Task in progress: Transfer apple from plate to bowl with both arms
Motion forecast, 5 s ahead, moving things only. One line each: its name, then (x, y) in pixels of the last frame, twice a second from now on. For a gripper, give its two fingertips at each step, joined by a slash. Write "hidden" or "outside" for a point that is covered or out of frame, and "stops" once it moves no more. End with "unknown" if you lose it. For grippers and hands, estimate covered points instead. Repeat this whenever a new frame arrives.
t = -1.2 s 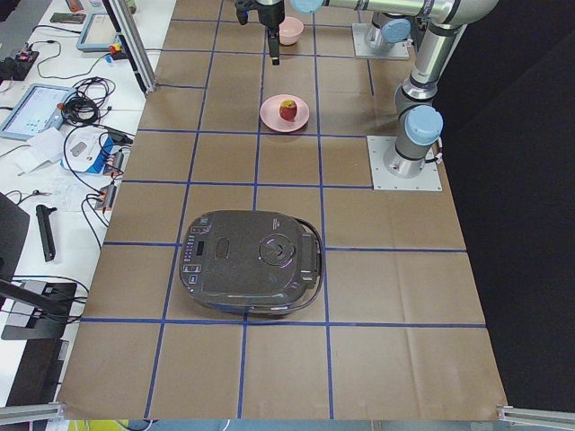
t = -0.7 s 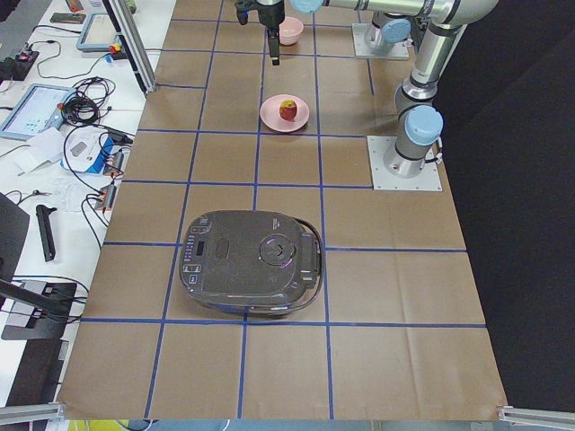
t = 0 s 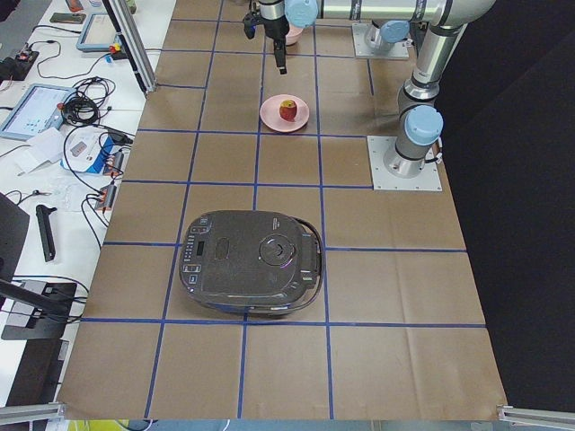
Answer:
red-yellow apple: (288, 110) (288, 110) (288, 110) (288, 110) (288, 110) (289, 99) (289, 87) (289, 75) (285, 63) (279, 57) (276, 56)
pink bowl: (288, 31) hidden hidden hidden (282, 31) (282, 41) (281, 53) (280, 63) stops
right gripper: (283, 74)/(283, 62) (283, 93)/(283, 82) (284, 106)/(284, 95) (284, 112)/(284, 100) (284, 115)/(285, 105) (285, 106)/(285, 96) (286, 96)/(286, 85) (286, 84)/(286, 74) (283, 72)/(283, 61) (280, 65)/(277, 55) (279, 60)/(275, 50)
left gripper: outside (282, 22)/(282, 15) (282, 26)/(282, 20) (283, 25)/(283, 20) (285, 22)/(284, 19) (283, 31)/(283, 28) (282, 42)/(281, 38) (280, 49)/(280, 44) (279, 30)/(279, 23) outside outside

